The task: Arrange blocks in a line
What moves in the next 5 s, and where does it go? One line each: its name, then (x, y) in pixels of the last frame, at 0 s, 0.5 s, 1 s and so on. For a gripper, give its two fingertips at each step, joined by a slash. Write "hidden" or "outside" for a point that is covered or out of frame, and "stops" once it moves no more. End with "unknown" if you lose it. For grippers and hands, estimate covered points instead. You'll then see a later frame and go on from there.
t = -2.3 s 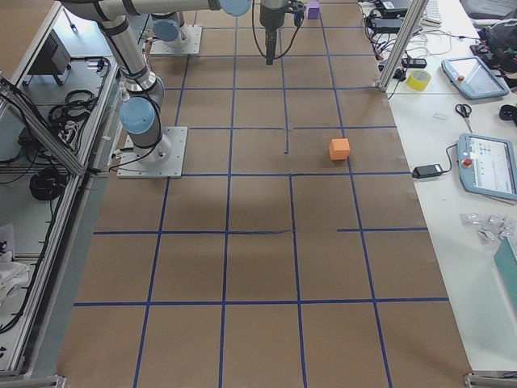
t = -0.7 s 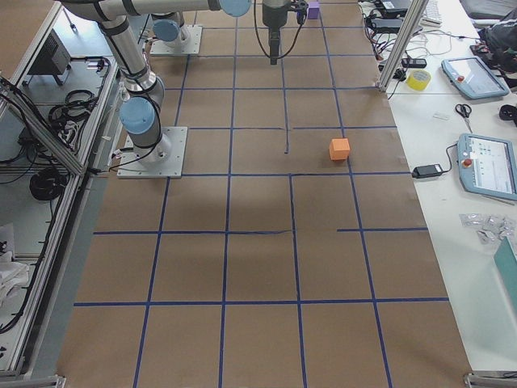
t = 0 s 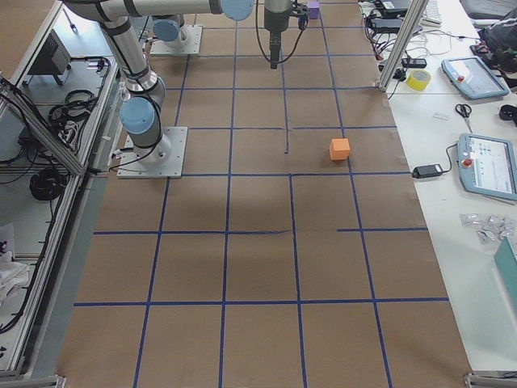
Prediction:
orange block: (339, 149) (339, 149) (339, 149) (339, 149) (339, 149) (340, 145) (341, 141) (342, 136) (335, 117) (327, 94) (319, 75)
robot's right gripper: (274, 53)/(274, 69) (283, 70)/(282, 87) (312, 99)/(315, 115) (329, 127)/(335, 143) (333, 137)/(338, 153) (334, 140)/(338, 156) (338, 143)/(342, 157) (341, 137)/(344, 147) (335, 100)/(336, 109) (323, 77)/(324, 85) (318, 72)/(319, 79)

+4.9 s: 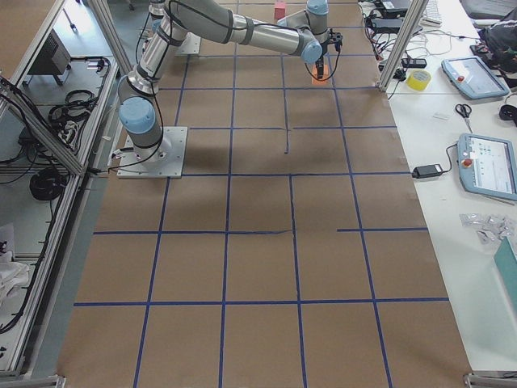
orange block: (320, 74) (316, 77) (314, 77) (314, 77) (313, 77) (313, 77) (313, 77) (313, 77) (313, 77) (315, 69) (317, 58)
robot's left gripper: outside outside outside outside outside/(288, 3) (294, 23)/(297, 33) (306, 52)/(309, 61) (311, 68)/(313, 77) (311, 73)/(314, 83) (311, 75)/(313, 85) (315, 71)/(314, 78)
robot's right gripper: (319, 72)/(320, 80) (315, 74)/(316, 81) (312, 75)/(313, 83) (313, 65)/(315, 78) (314, 50)/(315, 63) (304, 47)/(307, 61) (295, 60)/(298, 75) (298, 60)/(303, 75) (293, 56)/(298, 70) (283, 57)/(288, 72) (280, 56)/(284, 71)

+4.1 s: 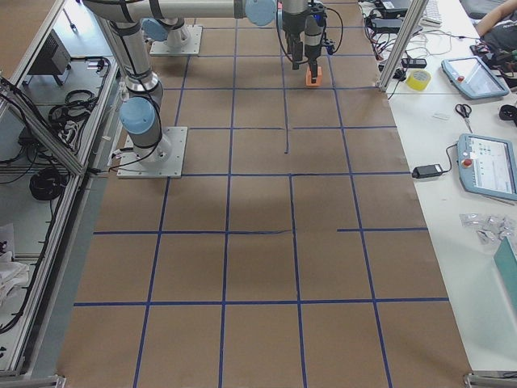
orange block: (313, 77) (316, 66) (318, 56) (314, 36) (303, 7) hidden hidden hidden hidden hidden hidden
robot's left gripper: (311, 73)/(314, 83) (312, 75)/(313, 85) (316, 66)/(315, 73) (316, 33)/(316, 39) (306, 5)/(306, 11) outside/(301, 6) (299, 5)/(298, 10) (296, 10)/(296, 15) (296, 13)/(296, 18) (296, 14)/(296, 19) (295, 9)/(295, 15)
robot's right gripper: (290, 56)/(295, 70) (282, 57)/(286, 72) stops

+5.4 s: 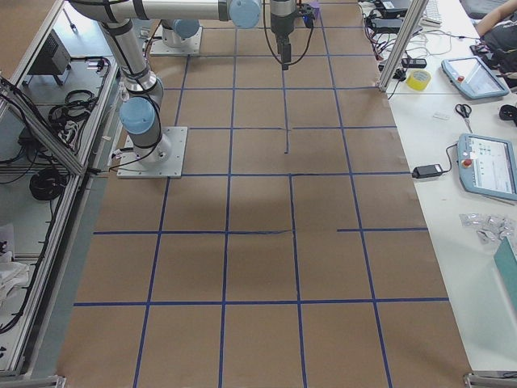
robot's left gripper: (294, 7)/(294, 13) (295, 9)/(294, 15) (298, 14)/(297, 20) (298, 13)/(297, 20) (297, 12)/(296, 18) (296, 11)/(296, 18) (296, 10)/(296, 17) outside/(290, 1) outside outside outside

